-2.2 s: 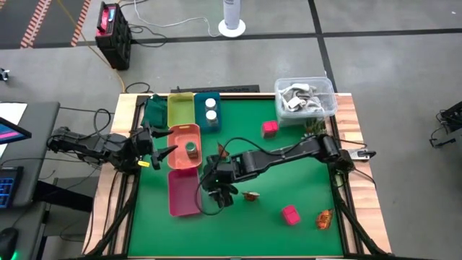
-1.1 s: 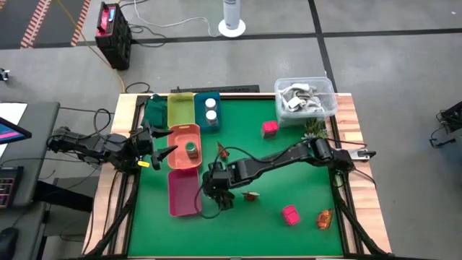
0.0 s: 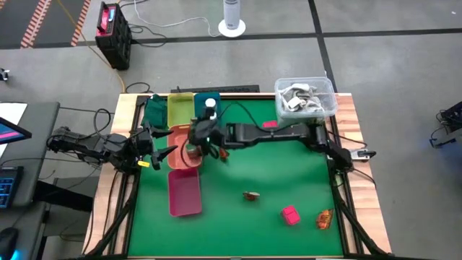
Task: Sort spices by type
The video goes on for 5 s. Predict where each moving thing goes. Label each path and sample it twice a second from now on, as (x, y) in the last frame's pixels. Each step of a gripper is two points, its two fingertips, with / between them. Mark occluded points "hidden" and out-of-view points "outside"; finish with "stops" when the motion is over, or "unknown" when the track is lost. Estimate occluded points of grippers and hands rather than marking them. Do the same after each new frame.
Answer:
green-lidded spice jar: (193, 151) (191, 142) (191, 137) (191, 136) (191, 136) (191, 136) hidden hidden hidden (191, 136) (191, 136)
robot's left gripper: (174, 132)/(178, 146) (175, 133)/(178, 146) (175, 133)/(179, 147) (175, 133)/(179, 147) (175, 133)/(179, 147) (177, 135)/(181, 149) (193, 133)/(196, 146) (205, 136)/(205, 148) (218, 135)/(217, 147) (225, 141)/(222, 152) (225, 146)/(225, 146)
robot's right gripper: (191, 132)/(192, 121) (184, 133)/(186, 123) (186, 135)/(188, 126) (186, 139)/(188, 128) (186, 138)/(187, 126) (204, 145)/(207, 131) (225, 161)/(228, 146) (234, 163)/(240, 149) (236, 161)/(243, 149) (236, 168)/(242, 155) (241, 163)/(247, 151)

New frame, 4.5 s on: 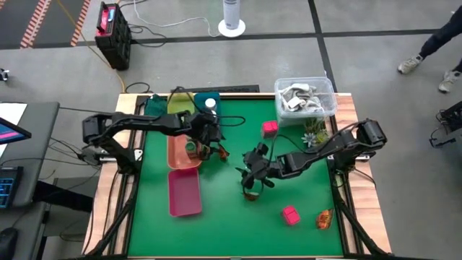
orange-brown spice packet: (222, 152) (222, 151) (222, 150) (222, 150) (222, 150) (222, 150) hidden hidden (186, 103) (183, 106) (182, 107)
robot's left gripper: (225, 141)/(222, 152) (225, 146)/(225, 146) (222, 133)/(222, 134) (225, 138)/(225, 147) (226, 142)/(226, 152) (226, 142)/(226, 149) (223, 140)/(223, 140) (196, 109)/(196, 109) (186, 99)/(186, 99) (186, 106)/(186, 106) (184, 105)/(184, 107)
robot's right gripper: (236, 168)/(242, 155) (241, 163)/(247, 151) (245, 155)/(250, 142) (247, 150)/(252, 137) (244, 149)/(249, 136) (249, 148)/(253, 135) (250, 147)/(254, 134) (250, 148)/(254, 135) (249, 150)/(253, 137) (250, 154)/(253, 141) (250, 157)/(253, 144)

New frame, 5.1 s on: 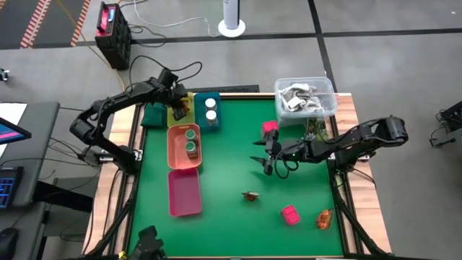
orange-brown spice packet: (250, 196) (250, 196) (250, 196) (250, 196) (250, 196) (250, 196) (250, 196) (249, 190) (247, 184) (245, 178) (224, 155)
robot's left gripper: (183, 103)/(184, 107) (181, 101)/(184, 108) (180, 93)/(184, 100) (202, 106)/(203, 114) (227, 149)/(226, 158) (241, 175)/(238, 187) (248, 184)/(243, 199) (252, 187)/(249, 201) (250, 191)/(250, 192) (244, 173)/(244, 174) (221, 128)/(221, 128)
robot's right gripper: (250, 157)/(253, 143) (250, 157)/(253, 143) (250, 157)/(253, 143) (251, 153)/(255, 140) (257, 147)/(262, 135) stops

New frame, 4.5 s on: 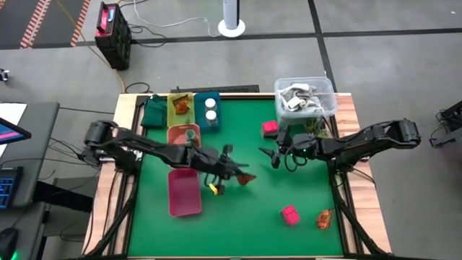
orange-brown spice packet: (245, 178) (224, 155) (202, 131) (185, 112) (184, 112) (186, 114) stops
robot's left gripper: (244, 173)/(244, 174) (221, 128)/(221, 128) (195, 107)/(195, 107) (182, 107)/(182, 107) (183, 111)/(183, 111) (187, 117)/(187, 117) (187, 118)/(189, 121) (187, 111)/(191, 117) (196, 111)/(199, 117) (203, 123)/(205, 129) (202, 126)/(203, 133)
robot's right gripper: (259, 148)/(263, 136) (259, 148)/(263, 136) (258, 149)/(263, 137) (258, 148)/(263, 136) (258, 148)/(263, 136) (258, 148)/(263, 136) (258, 149)/(262, 137) (258, 149)/(262, 137) (258, 149)/(262, 137) (270, 146)/(276, 133) (291, 179)/(293, 164)

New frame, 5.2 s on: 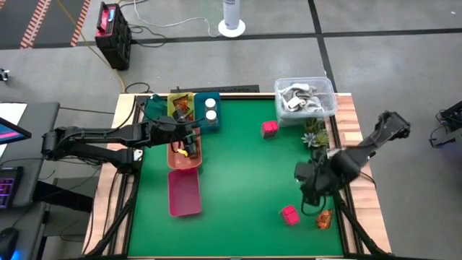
robot's right gripper: (302, 189)/(305, 175) (320, 220)/(322, 204) (332, 233)/(333, 217) (332, 233)/(332, 217) (331, 232)/(328, 216) (338, 231)/(330, 217) (334, 219)/(333, 217) (318, 193)/(318, 193) (285, 157)/(285, 157) (261, 137)/(260, 136) (258, 140)/(257, 140)

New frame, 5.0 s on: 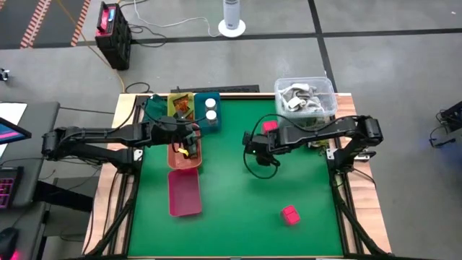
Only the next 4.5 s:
orange-brown spice packet: hidden (255, 146) (255, 145) (255, 145) (255, 145) (248, 145) (242, 144) (237, 143) (229, 129) (221, 114)
robot's left gripper: (201, 130)/(203, 136) (201, 130)/(203, 136) (201, 130)/(203, 136) (202, 132)/(203, 138) (204, 131)/(206, 137) (223, 140)/(223, 148) (238, 138)/(239, 147) (238, 142)/(238, 148) (238, 144)/(238, 144) (223, 117)/(223, 117)
robot's right gripper: (258, 140)/(257, 140) (264, 131)/(263, 127) (265, 141)/(269, 127) (258, 147)/(263, 134) (257, 145)/(259, 138) (250, 144)/(250, 143) (245, 141)/(245, 141) (241, 143)/(241, 143) (243, 150)/(244, 144) (248, 156)/(250, 144)

